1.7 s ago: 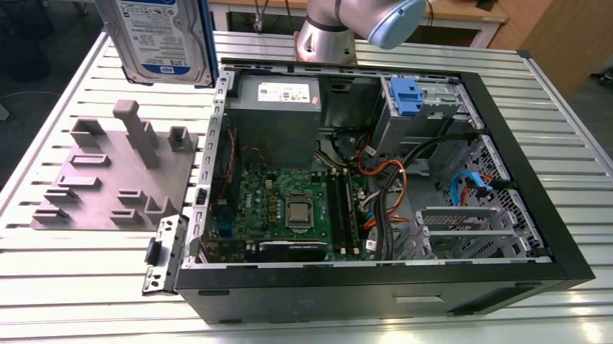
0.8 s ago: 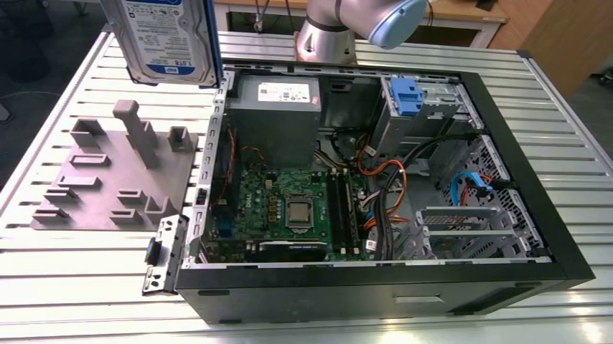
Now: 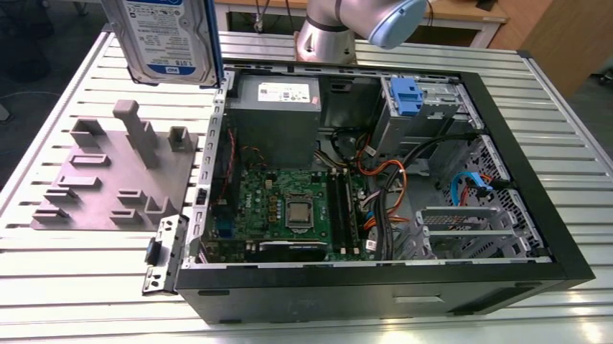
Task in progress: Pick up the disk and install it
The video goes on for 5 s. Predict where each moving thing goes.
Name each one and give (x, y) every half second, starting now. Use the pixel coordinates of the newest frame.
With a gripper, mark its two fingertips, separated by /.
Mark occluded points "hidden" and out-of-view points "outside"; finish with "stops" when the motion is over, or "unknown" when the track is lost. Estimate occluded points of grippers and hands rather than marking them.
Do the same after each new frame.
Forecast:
hard disk in blue caddy: (161, 19) (161, 20) (162, 22) (165, 24) (167, 27) (169, 30) (171, 33) (176, 35) (183, 37) stops
gripper: outside outside outside outside outside/(132, 1) outside/(135, 4) outside/(133, 9) outside/(138, 12) (156, 0)/(147, 14) stops

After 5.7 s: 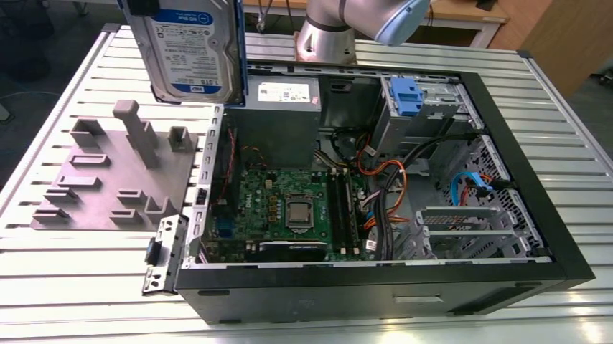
hard disk in blue caddy: (189, 38) (195, 39) (201, 40) (203, 42) (206, 43) (215, 45) (224, 47) (235, 48) (245, 48) (255, 49) (263, 50)
gripper: (160, 1)/(152, 15) (166, 1)/(158, 15) (175, 2)/(167, 16) (177, 3)/(170, 16) (176, 6)/(169, 20) (184, 9)/(177, 23) (201, 10)/(195, 24) (216, 11)/(211, 25) (228, 12)/(224, 26) (235, 13)/(231, 27) (238, 13)/(234, 27)

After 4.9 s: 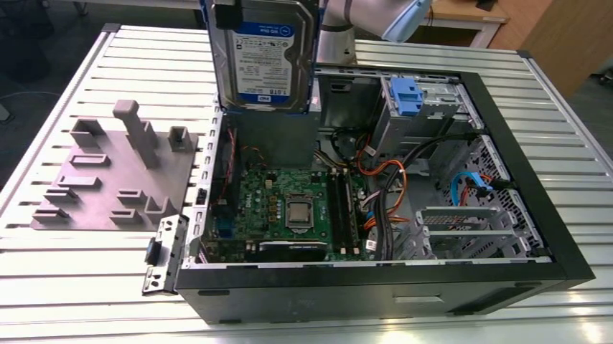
hard disk in blue caddy: (263, 50) (263, 50) (268, 50) (277, 51) (290, 51) (303, 51) (314, 52) (325, 53) (328, 53) (331, 53) (334, 53)
gripper: (238, 13)/(234, 27) (238, 13)/(235, 27) (241, 13)/(237, 27) (250, 14)/(247, 28) (264, 15)/(262, 29) (278, 17)/(276, 31) (290, 18)/(289, 32) (299, 18)/(299, 32) (300, 18)/(300, 33) (301, 19)/(301, 33) (310, 19)/(310, 33)

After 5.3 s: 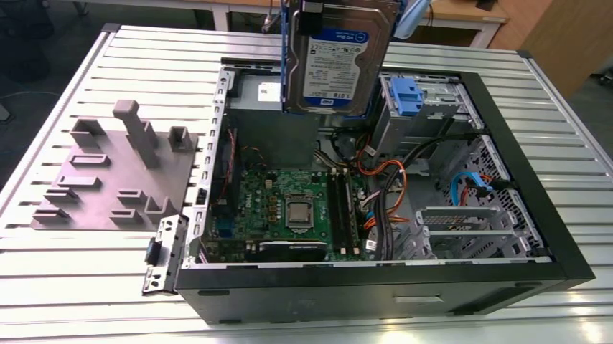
hard disk in blue caddy: (336, 54) (336, 54) (336, 55) (336, 57) (337, 59) (338, 61) (338, 62) (338, 63) (339, 65) stops
gripper: (311, 19)/(311, 33) (311, 19)/(312, 33) (311, 19)/(312, 33) (312, 21)/(312, 35) (312, 24)/(312, 39) (312, 27)/(313, 42) (312, 28)/(313, 42) (312, 28)/(313, 43) (312, 30)/(313, 45) (313, 32)/(313, 47) (313, 34)/(313, 50)

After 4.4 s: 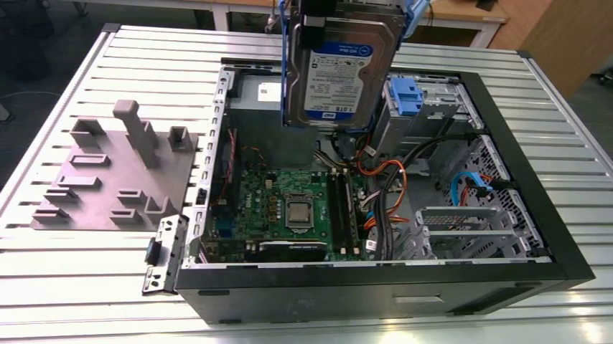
hard disk in blue caddy: (339, 67) (339, 69) (340, 73) (341, 78) (342, 83) (342, 85) (342, 86) (342, 86) (346, 86) (351, 87) (356, 88)
gripper: (313, 31)/(313, 46) (313, 34)/(313, 49) (313, 37)/(314, 53) (314, 42)/(314, 59) (314, 46)/(315, 63) (314, 49)/(315, 66) (314, 49)/(315, 67) (314, 49)/(315, 67) (316, 49)/(317, 67) (324, 50)/(325, 67) (330, 50)/(331, 68)

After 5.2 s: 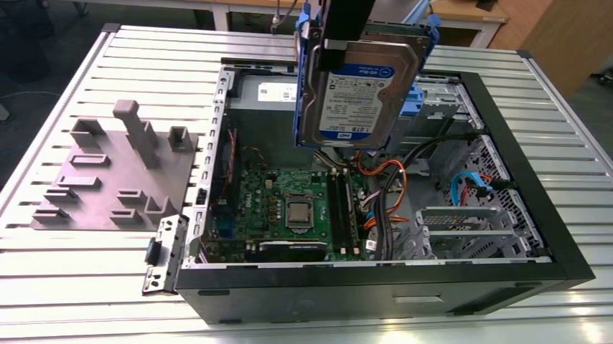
hard disk in blue caddy: (357, 88) (357, 88) (358, 89) (358, 91) (358, 92) (359, 93) (360, 97) (361, 103) (362, 106) (365, 113) (370, 117)
gripper: (330, 50)/(332, 67) (330, 50)/(332, 67) (331, 52)/(332, 69) (331, 54)/(332, 72) (331, 54)/(332, 72) (331, 55)/(332, 72) (331, 57)/(333, 76) (332, 65)/(334, 84) (333, 68)/(335, 88) (335, 76)/(337, 96) (344, 79)/(346, 99)

